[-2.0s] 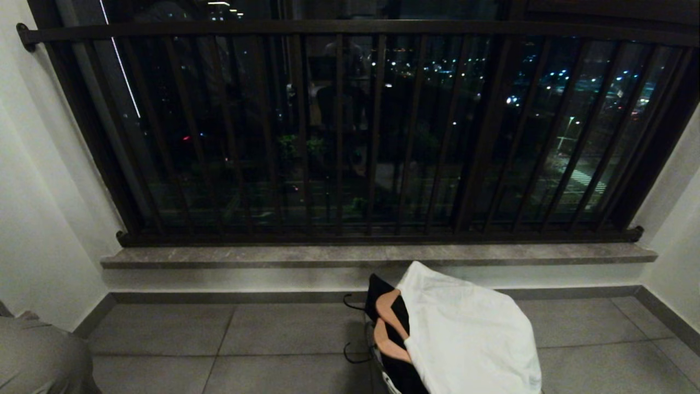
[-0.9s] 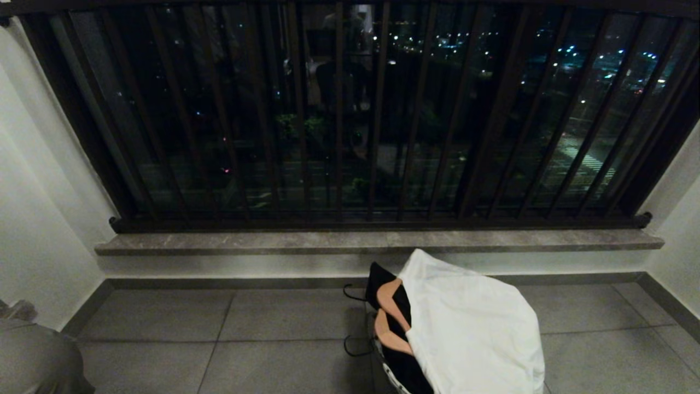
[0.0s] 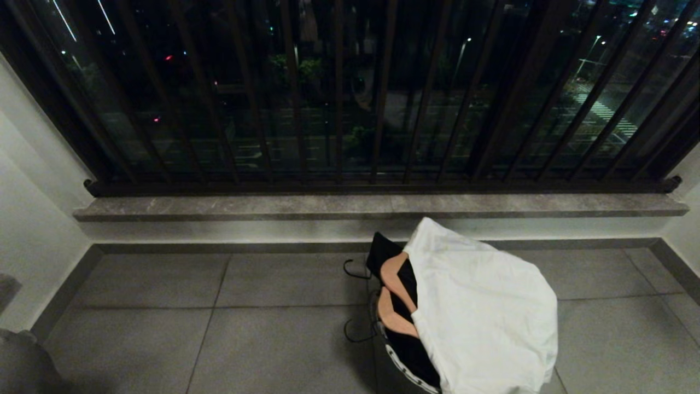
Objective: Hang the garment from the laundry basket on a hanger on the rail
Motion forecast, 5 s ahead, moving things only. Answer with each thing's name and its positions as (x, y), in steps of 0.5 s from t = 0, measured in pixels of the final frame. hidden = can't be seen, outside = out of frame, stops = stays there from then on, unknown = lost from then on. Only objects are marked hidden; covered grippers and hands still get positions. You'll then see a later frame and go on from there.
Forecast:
white T-shirt on wooden hanger: (479, 304) (488, 294) (497, 284) (507, 273) (520, 264) (524, 260) stops
robot's right gripper: outside outside outside outside outside outside (558, 259) (472, 244) (450, 253) (452, 260) (452, 263)

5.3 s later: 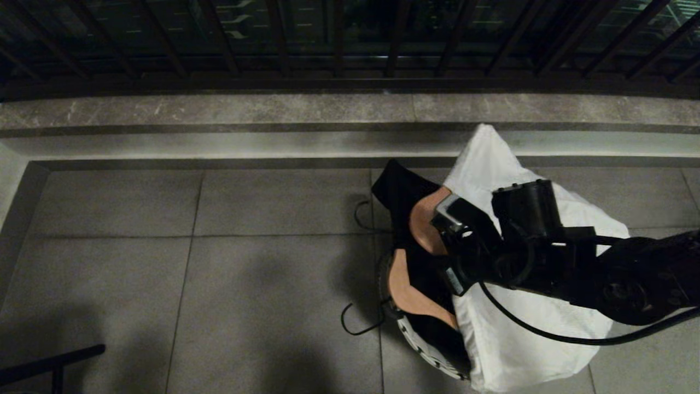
white T-shirt on wooden hanger: (529, 258) (557, 247) (607, 235) (636, 264) (649, 280) (649, 290) (646, 313) (645, 348) (641, 381) hidden hidden
robot's right gripper: (463, 256) (527, 222) outside outside stops

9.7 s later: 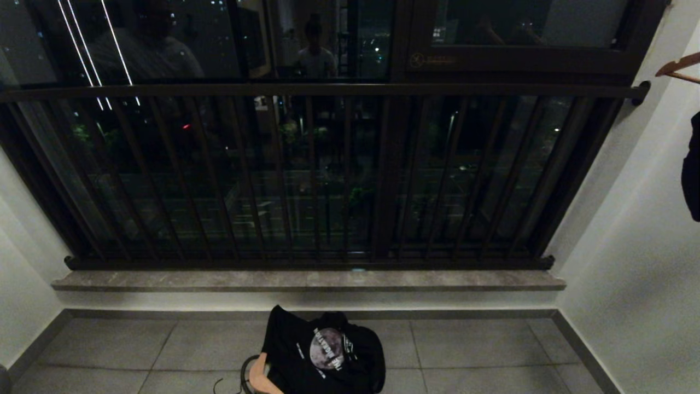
white T-shirt on wooden hanger: hidden hidden hidden hidden hidden hidden hidden (591, 285) (555, 283) (501, 281) (450, 279)
robot's right gripper: outside outside outside outside outside outside outside outside (672, 196) (588, 173) (499, 184)

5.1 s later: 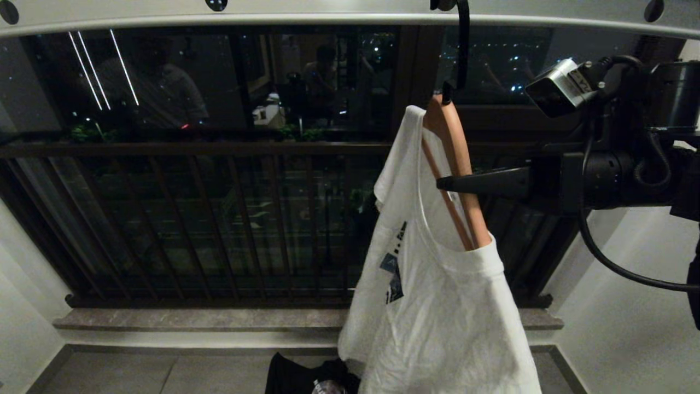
white T-shirt on wooden hanger: (437, 279) (449, 268) (457, 255) (439, 250) (435, 250) (442, 257) (432, 296) (422, 296) (437, 300) (428, 298) (408, 292)
robot's right gripper: (493, 182) (506, 173) (498, 152) (488, 153) (484, 155) (479, 156) (493, 157) (551, 138) outside outside outside

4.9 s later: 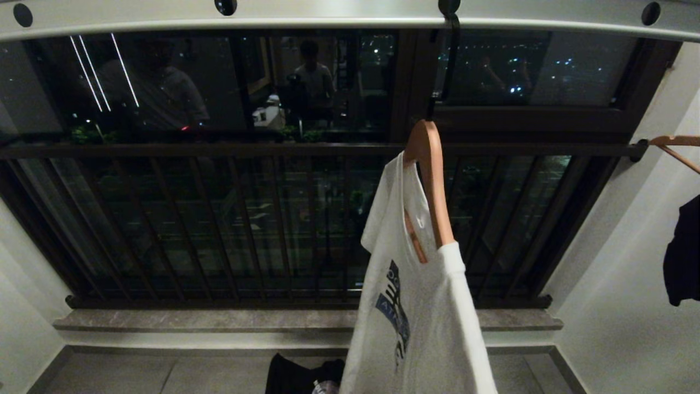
white T-shirt on wooden hanger: (418, 296) (383, 285) (392, 285) (389, 295) (392, 292) (397, 288) (411, 285) (491, 286) (572, 293) (597, 291) (612, 290)

